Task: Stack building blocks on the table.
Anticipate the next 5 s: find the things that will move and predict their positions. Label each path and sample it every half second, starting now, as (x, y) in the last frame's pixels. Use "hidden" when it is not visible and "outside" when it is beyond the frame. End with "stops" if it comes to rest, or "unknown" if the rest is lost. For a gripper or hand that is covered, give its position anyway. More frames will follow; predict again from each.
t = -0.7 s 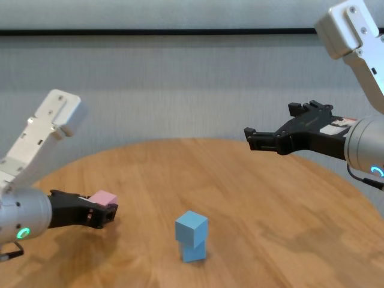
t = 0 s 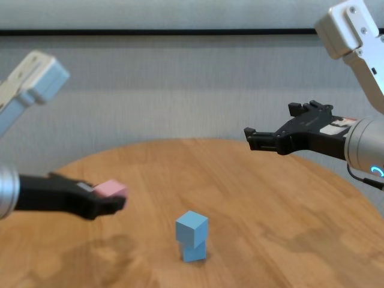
pink cube: (111, 194) (137, 194) (164, 195) (186, 197) (189, 203) (191, 203) (191, 203) (189, 206) stops
robot's left gripper: (112, 196) (170, 186) (181, 191) (189, 199) (190, 205) (194, 203) (191, 204) (190, 207) (189, 206) (191, 207) (191, 209)

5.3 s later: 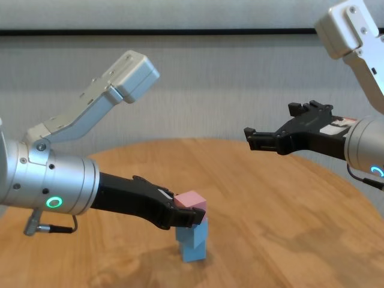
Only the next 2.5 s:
robot's left gripper: (191, 209) (191, 209) (192, 209) (192, 208) (194, 199) (181, 169)

